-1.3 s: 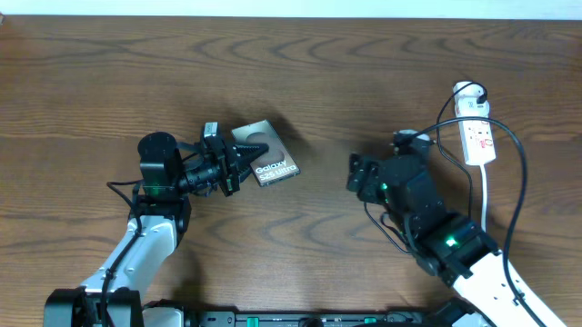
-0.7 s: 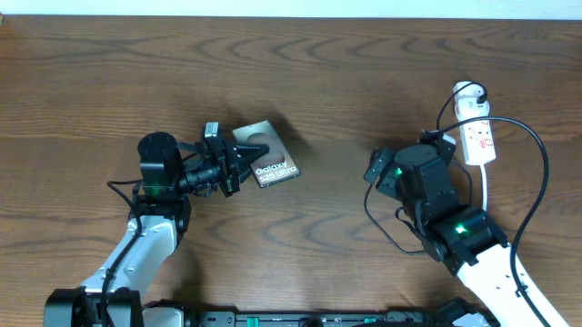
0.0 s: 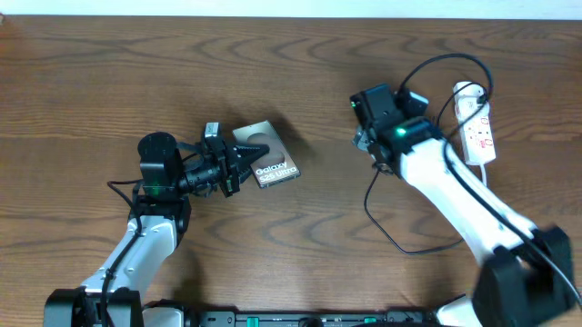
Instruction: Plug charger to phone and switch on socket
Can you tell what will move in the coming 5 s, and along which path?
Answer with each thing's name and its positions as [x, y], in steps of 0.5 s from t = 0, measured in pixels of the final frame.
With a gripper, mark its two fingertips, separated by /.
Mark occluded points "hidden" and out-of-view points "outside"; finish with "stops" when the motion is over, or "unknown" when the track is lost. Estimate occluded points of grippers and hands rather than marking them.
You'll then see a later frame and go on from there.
black charger cable: [435, 189] [435, 188] [435, 188] [434, 187] [428, 187] [424, 186] [424, 185] [424, 185] [424, 185] [423, 185] [421, 190]
robot's right gripper: [373, 132]/[407, 149] [396, 146]/[419, 165] [406, 147]/[423, 166] [400, 137]/[411, 146] [348, 142]/[364, 146] [349, 140]/[373, 147] [363, 128]/[380, 138] [363, 135]/[373, 142] [365, 133]/[373, 138] [368, 134]/[368, 134] [349, 146]/[349, 146]

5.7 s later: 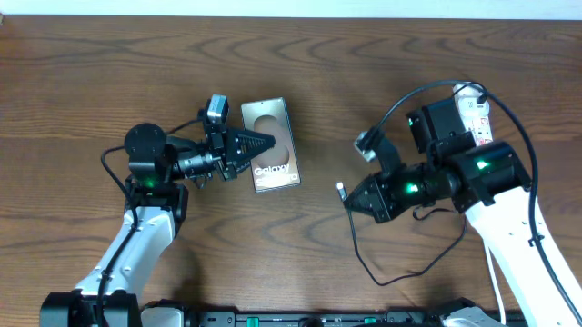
Galaxy smartphone: [270, 144] [269, 140] [270, 130] [268, 124] [266, 121] [266, 121] [266, 121] [265, 122] [263, 123] [261, 125] [246, 127]
black charger cable: [418, 209] [408, 212] [396, 206] [393, 202] [390, 198] [387, 197] stops
robot's left gripper: [273, 142]/[273, 141] [273, 139]/[273, 138] [273, 127]/[273, 127] [271, 121]/[271, 121] [269, 118]/[269, 118] [269, 118]/[269, 118] [270, 119]/[269, 119] [269, 119]/[269, 118] [270, 120]/[270, 120] [269, 123]/[269, 123] [230, 124]/[230, 124]
robot's right gripper: [347, 202]/[347, 202] [322, 218]/[322, 218] [303, 207]/[303, 207] [300, 201]/[300, 201] [296, 192]/[296, 192] [291, 191]/[291, 191] [291, 187]/[291, 187] [287, 186]/[287, 186] [287, 187]/[287, 187] [323, 188]/[323, 188] [302, 158]/[321, 156]

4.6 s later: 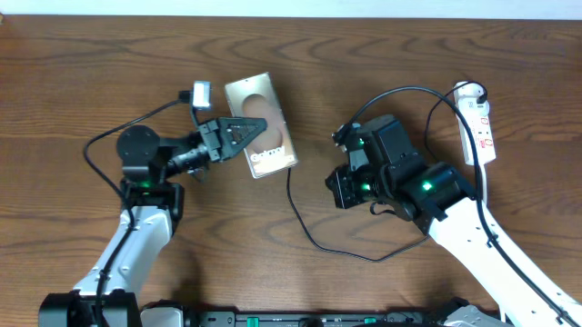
Galaxy smartphone: [261, 125] [242, 127] [227, 129] [228, 130] [228, 131] [228, 132] [244, 129] stops
black charger cable: [384, 193] [384, 193] [384, 193] [384, 193] [386, 195] [400, 200] [383, 212] [378, 211] [375, 208] [372, 204] [370, 202]
robot's left gripper: [263, 122]/[264, 122] [230, 126]/[230, 126] [230, 127]/[230, 127] [231, 128]/[231, 127] [231, 128]/[231, 128] [231, 129]/[231, 129] [250, 126]/[250, 126] stops
robot's right gripper: [327, 182]/[328, 181] [294, 155]/[312, 154] [282, 163]/[300, 163] [282, 160]/[295, 161] [295, 162]/[295, 162] [319, 185]/[319, 185] [288, 233]/[288, 233] [282, 217]/[282, 217] [274, 211]/[274, 211] [271, 206]/[271, 206] [271, 202]/[271, 202]

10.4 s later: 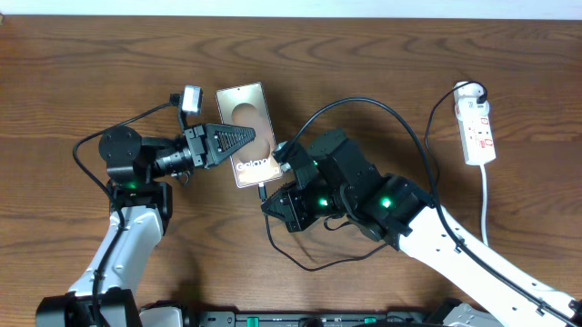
Galaxy smartphone: [249, 134] [249, 134] [249, 134] [249, 134] [248, 134] [248, 134] [249, 134] [250, 136] [234, 137] [192, 126] [181, 126]
robot's left gripper: [253, 132]/[253, 132] [253, 132]/[253, 132] [253, 133]/[253, 133] [253, 134]/[253, 134] [253, 132]/[253, 132] [253, 132]/[253, 132] [253, 132]/[253, 132] [253, 134]/[253, 134] [255, 141]/[255, 141] [187, 116]/[187, 116] [186, 126]/[186, 126]
robot's right gripper: [264, 207]/[264, 207] [264, 208]/[264, 208] [265, 209]/[265, 209] [265, 209]/[265, 209] [265, 205]/[265, 205] [263, 204]/[263, 204] [262, 203]/[262, 203] [262, 204]/[262, 204] [280, 200]/[280, 200] [287, 181]/[310, 173] [257, 168]/[280, 164]

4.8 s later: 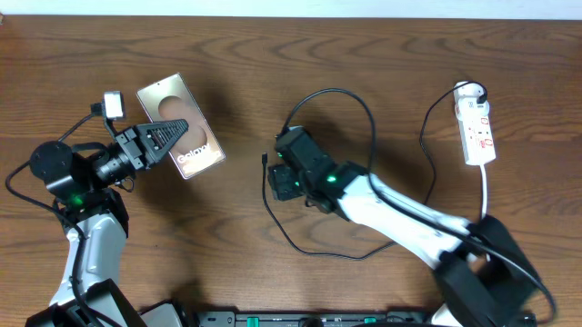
Galaxy smartphone: [181, 125] [182, 127] [182, 128] [187, 128] [197, 126] [208, 124] stops
black charger cable: [364, 192] [364, 192] [365, 192] [364, 193] [359, 197] [354, 201] [351, 199] [349, 195] [348, 194] stops
robot's left gripper: [185, 124]/[185, 124] [187, 127]/[187, 126] [187, 127]/[187, 127] [195, 128]/[195, 128] [215, 131]/[215, 130] [214, 121]/[214, 121] stops
robot's right gripper: [268, 177]/[292, 171] [250, 165]/[270, 163] [260, 176]/[260, 176] [289, 191]/[289, 191] [253, 222]/[253, 222] [254, 217]/[254, 217] [250, 208]/[250, 208] [246, 205]/[246, 205] [245, 203]/[245, 203] [245, 200]/[245, 200] [240, 192]/[240, 192]

